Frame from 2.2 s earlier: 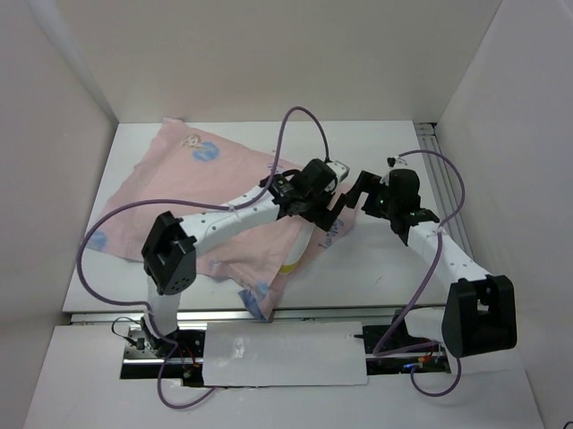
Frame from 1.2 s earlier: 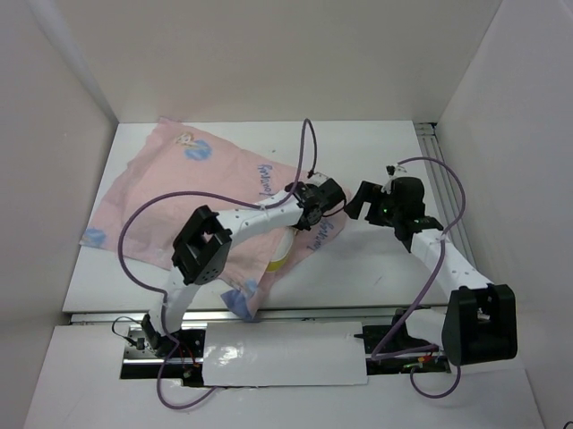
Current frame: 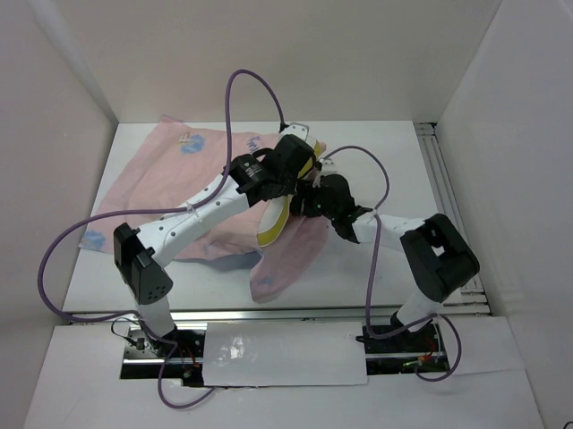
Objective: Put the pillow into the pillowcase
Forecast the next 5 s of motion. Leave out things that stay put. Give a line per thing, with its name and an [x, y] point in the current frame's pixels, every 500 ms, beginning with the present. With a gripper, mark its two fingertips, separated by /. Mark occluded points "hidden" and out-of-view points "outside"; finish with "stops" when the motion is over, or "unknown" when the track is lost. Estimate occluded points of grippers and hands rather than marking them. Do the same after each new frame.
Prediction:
pink and blue Elsa pillowcase: [213, 201] [213, 201] [222, 196] [240, 189] [246, 187] [251, 187] [257, 196] [258, 197] [258, 197] [261, 194] [267, 190]
white pillow with yellow edge: [225, 189] [221, 190] [223, 187] [233, 181] [236, 179] [240, 179] [247, 186] [248, 187] [248, 187] [248, 187] hidden
robot's left gripper: [285, 181]/[285, 181] [278, 186]/[278, 186] [269, 182]/[269, 182] [256, 190]/[256, 190] [274, 196]/[274, 196] [291, 205]/[296, 206] [272, 178]/[303, 181] [252, 217]/[281, 221] [267, 225]/[274, 225] [273, 223]/[273, 223] [294, 211]/[294, 211]
robot's right gripper: [286, 203]/[304, 201] [279, 205]/[295, 203] [287, 197]/[287, 197] [340, 189]/[340, 189] [337, 187]/[337, 187] [335, 162]/[335, 162] [350, 173]/[362, 177] [311, 222]/[337, 219] [304, 240]/[325, 240] [310, 230]/[310, 230] [320, 193]/[320, 193]

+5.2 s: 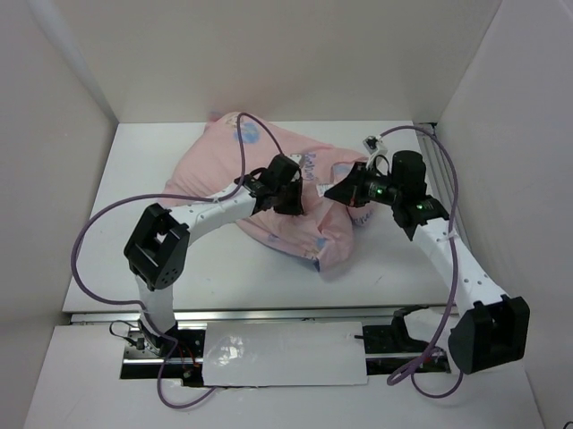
pink and blue Elsa pillowcase: [269, 188] [267, 196] [267, 200] [267, 201] [267, 201] [267, 201] [267, 201] [264, 199] [268, 194] [281, 198] [282, 199]
robot's left gripper: [301, 211]/[301, 211] [282, 197]/[283, 197] [290, 203]/[314, 213] [304, 213]/[304, 213] [299, 203]/[307, 206] [298, 218]/[322, 234] [298, 215]/[309, 221] [302, 210]/[302, 210] [312, 198]/[312, 198] [316, 224]/[340, 244] [229, 182]/[258, 182]
robot's right gripper: [325, 192]/[325, 192] [327, 205]/[351, 206] [332, 208]/[354, 208] [332, 215]/[354, 215] [330, 214]/[336, 215] [344, 220]/[344, 220] [348, 221]/[348, 221] [334, 226]/[334, 226] [322, 174]/[322, 174] [342, 168]/[353, 174] [358, 178]/[382, 188]

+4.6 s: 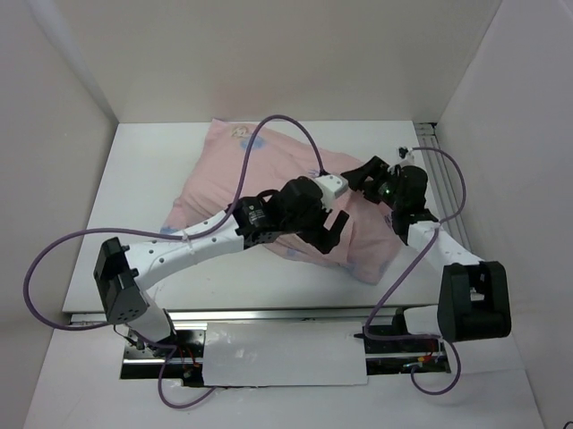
pink and blue Elsa pillowcase: [283, 198] [282, 199] [282, 199] [282, 199] [280, 195] [277, 178] [278, 177] [278, 177] [278, 177] [278, 171] [266, 128]
robot's left gripper: [313, 220]/[338, 240] [218, 184]/[247, 181] [172, 200]/[199, 187] [155, 218]/[178, 202] [160, 231]/[182, 214] [163, 234]/[185, 217] [171, 247]/[193, 231] [187, 235]/[187, 235] [180, 229]/[180, 229] [171, 205]/[171, 205] [111, 111]/[111, 111]
robot's right gripper: [342, 173]/[357, 183] [351, 181]/[376, 187] [339, 198]/[343, 198] [357, 175]/[358, 175] [341, 196]/[341, 196] [333, 155]/[336, 156] [372, 138]/[396, 147] [384, 184]/[406, 201] [373, 208]/[393, 224] [372, 206]/[372, 206] [415, 91]/[415, 91]

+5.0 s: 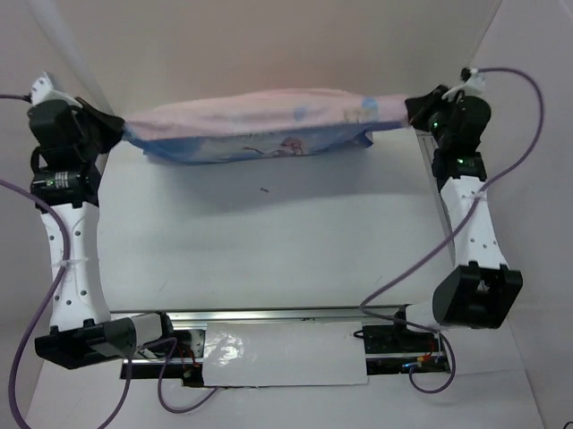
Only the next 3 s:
pink and blue Elsa pillowcase: [266, 127] [277, 147] [282, 180] [294, 205] stops
robot's left gripper: [119, 119]/[119, 119] [26, 62]/[26, 62] [32, 80]/[32, 80] [122, 144]/[145, 127] [120, 141]/[145, 123] [148, 181]/[178, 166] [159, 200]/[190, 187]
robot's right gripper: [410, 101]/[410, 101] outside [563, 24]/[563, 24] [383, 108]/[409, 116] [375, 105]/[404, 111] [374, 138]/[403, 146] [382, 144]/[413, 152]

